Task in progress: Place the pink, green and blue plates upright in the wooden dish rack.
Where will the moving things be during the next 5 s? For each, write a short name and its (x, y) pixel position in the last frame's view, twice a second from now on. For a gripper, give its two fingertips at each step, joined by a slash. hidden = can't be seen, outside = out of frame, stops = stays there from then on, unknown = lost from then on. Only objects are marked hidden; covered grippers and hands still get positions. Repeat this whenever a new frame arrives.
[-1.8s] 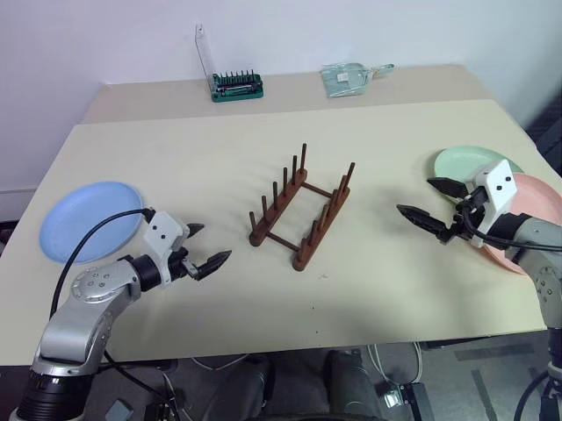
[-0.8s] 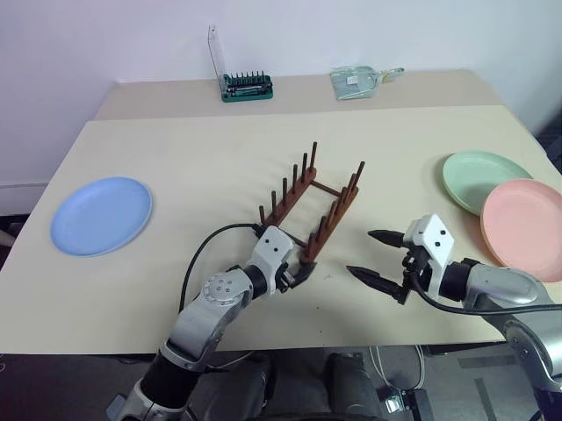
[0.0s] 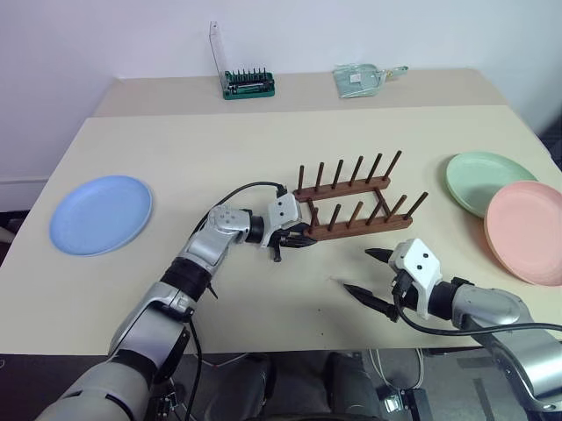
wooden dish rack: (353, 201) (352, 201) (347, 200) (343, 181) (342, 173) stops
pink plate: (537, 232) (534, 231) (527, 228) (525, 227) (524, 226) (524, 226) (529, 216) (546, 126) (482, 115) (417, 103) (392, 108)
green plate: (493, 187) (490, 185) (484, 183) (482, 183) (481, 182) (481, 182) (484, 183) (478, 182) (482, 182) stops
blue plate: (101, 215) (99, 216) (94, 219) (94, 220) (94, 220) (94, 220) (97, 219) (91, 223) stops
left gripper: (311, 225)/(318, 241) (306, 239)/(310, 249) (313, 253)/(314, 260) (304, 220)/(307, 224) (322, 222)/(325, 227) (345, 236)/(347, 242) (341, 237)/(342, 243) (342, 226)/(343, 232) (329, 224)/(331, 230) (316, 221)/(318, 227) (312, 220)/(314, 226)
right gripper: (364, 251)/(342, 284) (375, 248)/(364, 267) (387, 239)/(386, 243) (382, 213)/(380, 216) (441, 203)/(423, 214) (492, 225)/(479, 236) (498, 245)/(496, 250) (509, 160)/(506, 166) (465, 138)/(462, 142) (422, 116)/(418, 119) (414, 118)/(408, 124)

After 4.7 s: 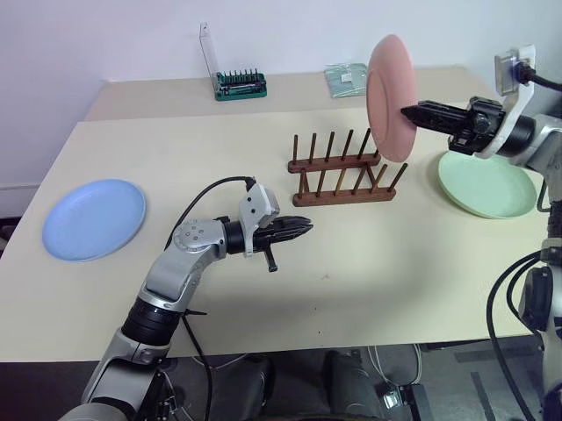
wooden dish rack: (342, 173) (338, 172) (333, 172) (328, 171) (326, 170) (328, 170) stops
pink plate: (392, 98) (390, 112) (385, 123) (380, 134) (379, 133) (381, 134) (384, 134) stops
green plate: (487, 183) (481, 180) (475, 177) (469, 175) (489, 139) (467, 85) (400, 100) (347, 120) (346, 139) stops
blue plate: (94, 220) (90, 223) (84, 227) (79, 231) (78, 232) (79, 231) (83, 228) stops
left gripper: (311, 220)/(313, 225) (313, 220)/(315, 226) (315, 221)/(317, 227) (317, 221)/(320, 227) (313, 224)/(315, 230) (301, 222)/(303, 228) (287, 219)/(290, 224) (277, 216)/(280, 221) (277, 215)/(280, 220) (35, 197)/(40, 215) (61, 248)/(68, 261)
right gripper: (404, 107)/(400, 110) (423, 130)/(413, 139) (444, 160)/(427, 176) (465, 190)/(441, 213) (475, 164)/(469, 171) (450, 113)/(447, 117) (395, 110)/(391, 113) (350, 112)/(346, 115) (379, 81)/(357, 97) (319, 97)/(304, 136) (306, 115)/(293, 152)

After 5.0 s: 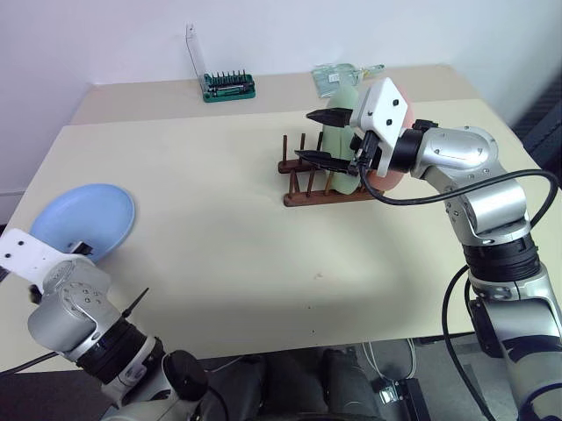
wooden dish rack: (331, 171) (327, 171) (321, 170) (321, 170) (314, 170) (313, 170) (314, 170) (314, 170) (318, 171) (324, 172) (324, 173)
pink plate: (385, 136) (380, 135) (374, 134) (375, 134) (367, 133) (365, 133) (365, 133) (365, 133) (369, 134) (376, 136) (377, 137)
green plate: (343, 139) (339, 139) (334, 139) (334, 139) (325, 138) (324, 138) (324, 138) (325, 138) (329, 138) (335, 140) (335, 140)
blue plate: (82, 225) (147, 168) (227, 98) (239, 92) (239, 84) (255, 76) (268, 105) (281, 134) (287, 144) (293, 144) (294, 145)
left gripper: (61, 248)/(68, 261) (116, 181)/(119, 186) (177, 91)/(180, 97) (187, 87)/(190, 93) (90, 47)/(100, 64) (73, 93)/(62, 113) (135, 131)/(141, 147) (198, 170)/(220, 182) (215, 187)/(238, 200) (221, 203)/(243, 218) (221, 210)/(242, 226)
right gripper: (306, 115)/(293, 152) (293, 120)/(283, 163) (278, 123)/(270, 175) (264, 137)/(266, 151) (259, 135)/(262, 140) (267, 115)/(264, 122) (276, 119)/(265, 126) (285, 122)/(265, 130) (334, 139)/(305, 154) (400, 179)/(373, 200) (424, 196)/(400, 219)

